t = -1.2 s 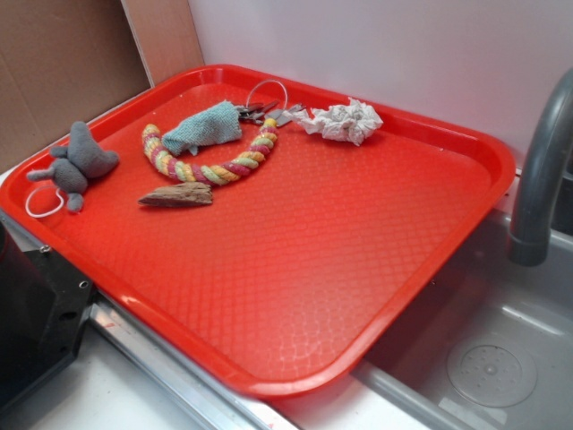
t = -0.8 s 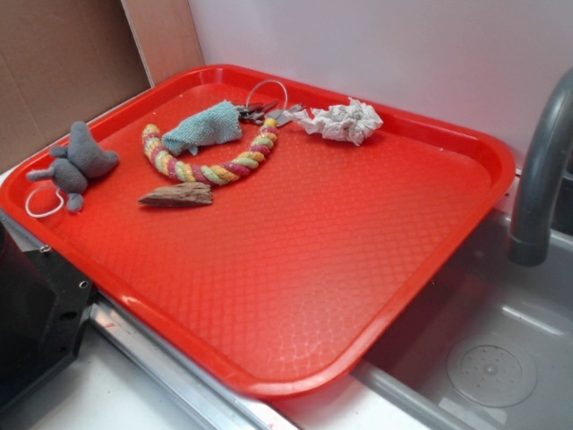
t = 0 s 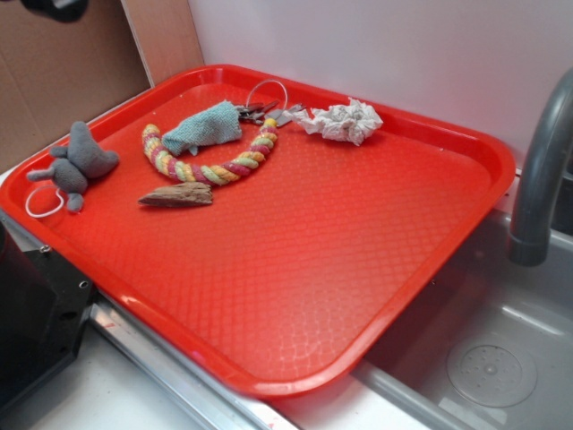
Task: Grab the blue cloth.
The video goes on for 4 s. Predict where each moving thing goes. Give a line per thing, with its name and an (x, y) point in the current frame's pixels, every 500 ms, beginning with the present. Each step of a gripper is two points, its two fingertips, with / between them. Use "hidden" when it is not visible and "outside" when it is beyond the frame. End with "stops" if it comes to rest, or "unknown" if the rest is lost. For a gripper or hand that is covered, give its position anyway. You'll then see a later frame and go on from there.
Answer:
blue cloth: (204, 127) (204, 127) (204, 127) (204, 127) (204, 127) (200, 126) (192, 124) (175, 86) (165, 63)
black robot gripper: (3, 0)/(65, 19) (58, 29)/(122, 56) (108, 65)/(167, 93) (154, 110)/(207, 141) (167, 126)/(216, 154) (173, 130)/(207, 149) (171, 134)/(195, 148) (153, 99)/(180, 112) (142, 78)/(170, 90)

